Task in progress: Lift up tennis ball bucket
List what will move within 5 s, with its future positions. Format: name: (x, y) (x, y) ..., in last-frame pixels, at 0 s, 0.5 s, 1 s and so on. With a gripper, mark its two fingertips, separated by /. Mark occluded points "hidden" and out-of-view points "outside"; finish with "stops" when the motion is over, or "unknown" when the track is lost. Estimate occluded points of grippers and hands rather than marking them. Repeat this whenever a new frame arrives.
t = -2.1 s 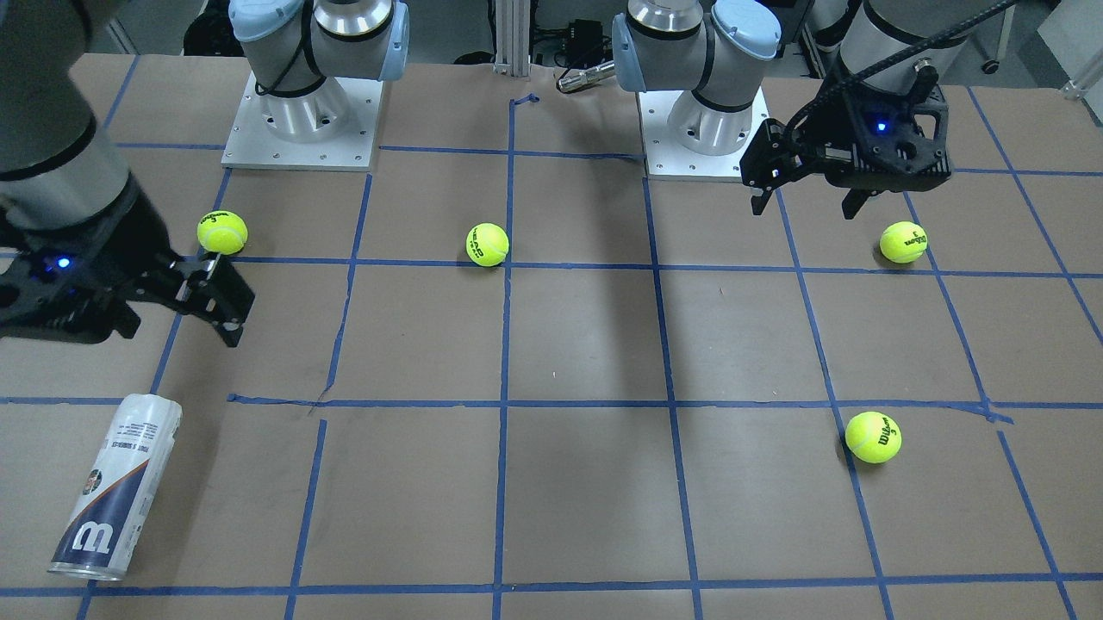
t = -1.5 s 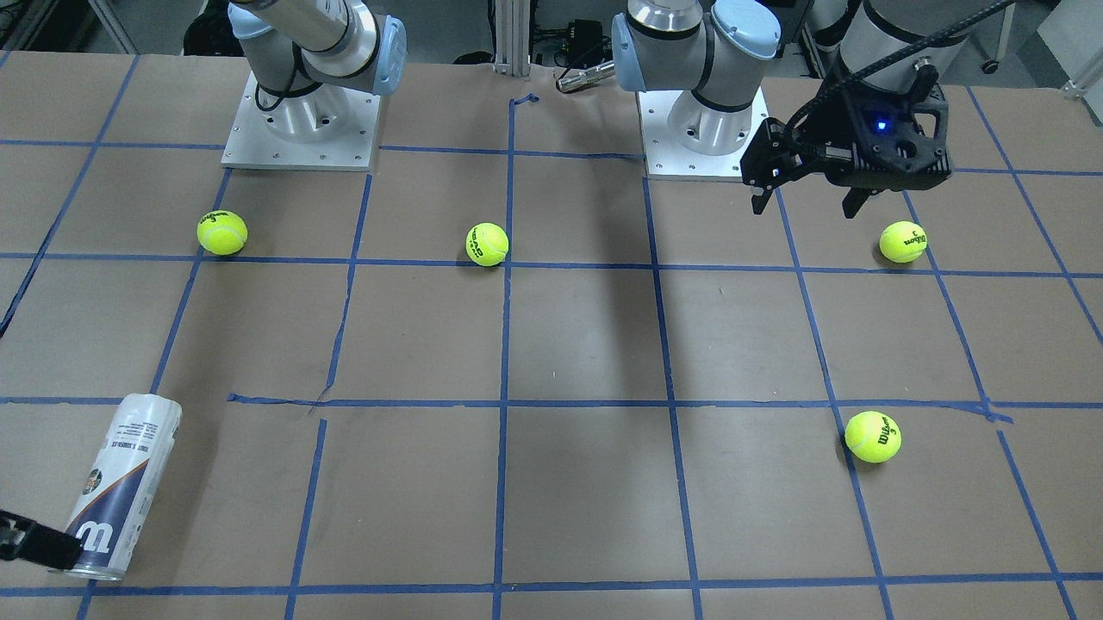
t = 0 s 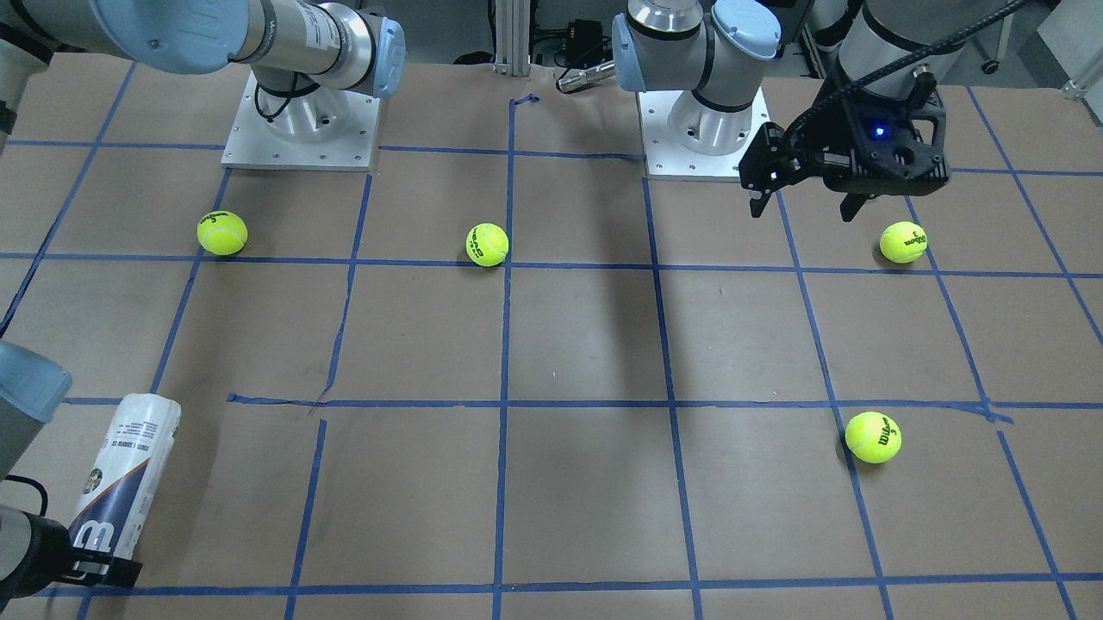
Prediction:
clear tennis ball can with white and blue label: (117, 486) (149, 468) (253, 455) (423, 455) (525, 447) (559, 443) (567, 444) stops
robot's left gripper: (839, 216)/(757, 212) (839, 215)/(757, 212) (839, 217)/(757, 214) (839, 219)/(757, 216) (839, 218)/(757, 216) (839, 218)/(757, 215) (839, 218)/(757, 215) (837, 220)/(755, 216) (830, 234)/(750, 229) (816, 321)/(741, 318) (739, 395)/(678, 392)
robot's right gripper: (132, 579)/(68, 569) (134, 562)/(71, 558) (332, 522)/(264, 548) (547, 458)/(515, 507) (629, 418)/(631, 465) (637, 408)/(642, 454) (627, 401)/(632, 458) (547, 415)/(529, 482) (408, 396)/(349, 463) (341, 320)/(257, 367) (323, 292)/(226, 314)

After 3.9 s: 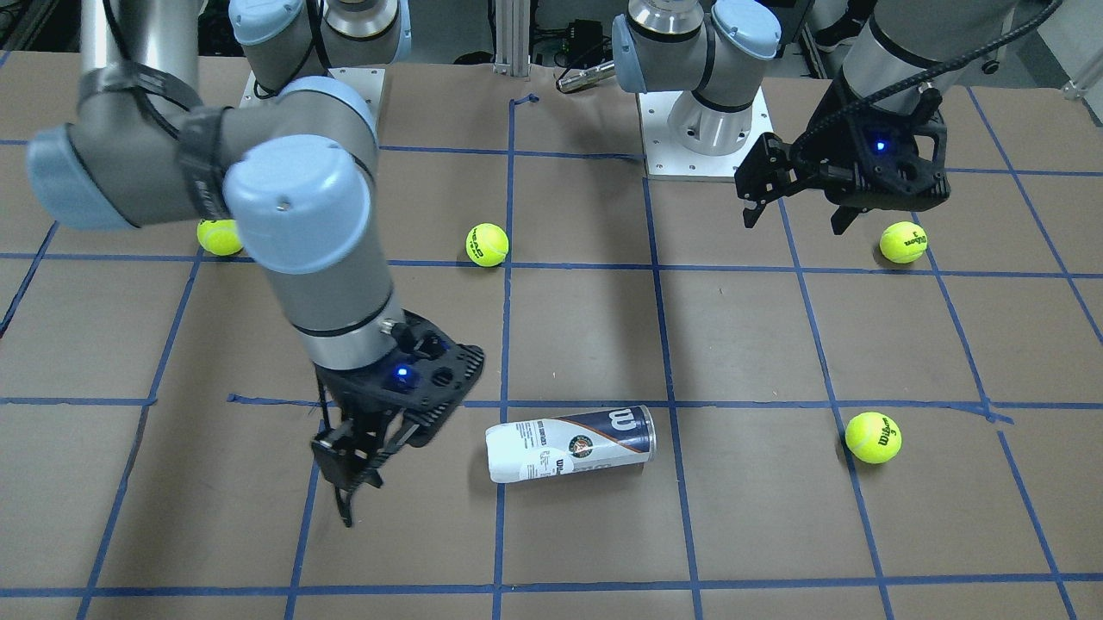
clear tennis ball can with white and blue label: (570, 444) (570, 444) (570, 444) (570, 444) (570, 444) (570, 444) (575, 448) (585, 456) (626, 479) (661, 484) (643, 474)
robot's left gripper: (830, 228)/(750, 223) (829, 292)/(752, 289) (746, 384)/(684, 380) (710, 421)/(654, 418) (680, 440)/(629, 436) (654, 442)/(609, 440) (631, 442)/(600, 445) (623, 462)/(620, 464) (648, 492)/(647, 494) (659, 487)/(655, 487) (622, 462)/(618, 462)
robot's right gripper: (440, 410)/(389, 479) (347, 333)/(267, 384) (324, 295)/(228, 323) (323, 271)/(229, 279) (293, 251)/(197, 253) (287, 233)/(192, 230) (279, 232)/(183, 228) stops

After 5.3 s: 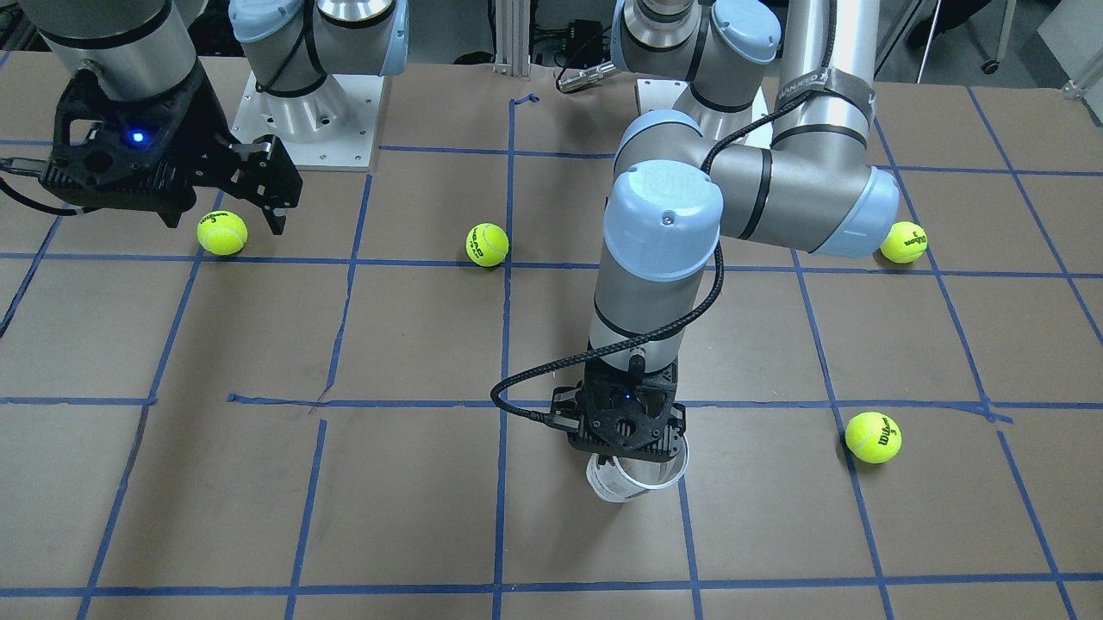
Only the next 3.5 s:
robot's left gripper: (610, 459)/(606, 459) (603, 465)/(599, 464) (600, 467)/(597, 467) (611, 465)/(580, 461) (643, 431)/(558, 419) (703, 351)/(611, 342) (827, 293)/(734, 298) (869, 278)/(783, 285)

